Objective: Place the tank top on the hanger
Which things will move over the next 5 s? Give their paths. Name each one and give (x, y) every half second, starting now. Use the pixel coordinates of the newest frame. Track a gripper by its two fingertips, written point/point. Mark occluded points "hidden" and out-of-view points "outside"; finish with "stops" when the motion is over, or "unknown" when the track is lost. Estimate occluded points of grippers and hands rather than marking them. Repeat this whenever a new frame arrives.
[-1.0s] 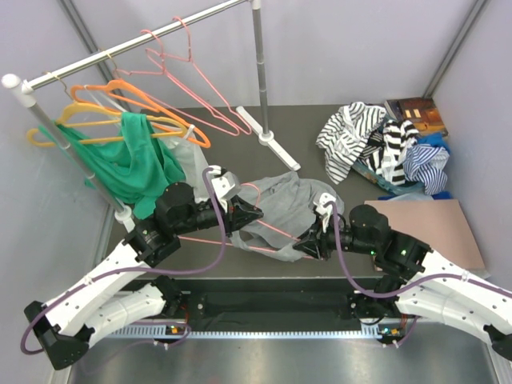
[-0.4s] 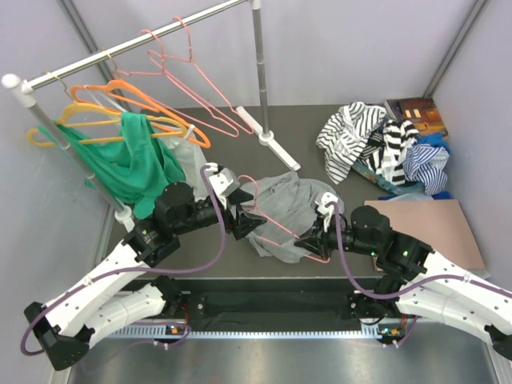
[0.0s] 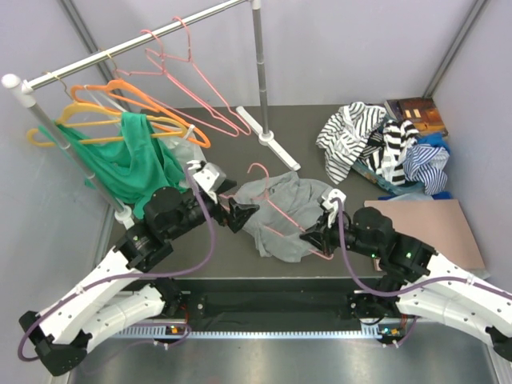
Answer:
grey tank top: (286, 214) (286, 211) (288, 189) (279, 165) (272, 151) (264, 143) (264, 142) (265, 144) stops
pink wire hanger: (274, 214) (293, 183) (275, 139) (254, 97) (243, 73) (231, 63) (236, 62) (246, 62) (250, 62) stops
robot's left gripper: (237, 183)/(258, 205) (204, 176)/(233, 191) (203, 183)/(231, 198) (206, 184)/(234, 200) (209, 186)/(236, 202) (211, 187)/(237, 203) (212, 188)/(238, 205) (212, 188)/(238, 205) (210, 187)/(236, 204) (179, 188)/(209, 196) (162, 197)/(193, 198)
robot's right gripper: (301, 234)/(302, 233) (317, 209)/(318, 208) (303, 158)/(304, 158) (280, 116)/(281, 115) (271, 97)/(272, 97) (253, 79)/(254, 78) (259, 80)/(260, 79) (267, 85)/(268, 85) (258, 89)/(285, 75) (309, 125)/(341, 111) (337, 194)/(367, 190)

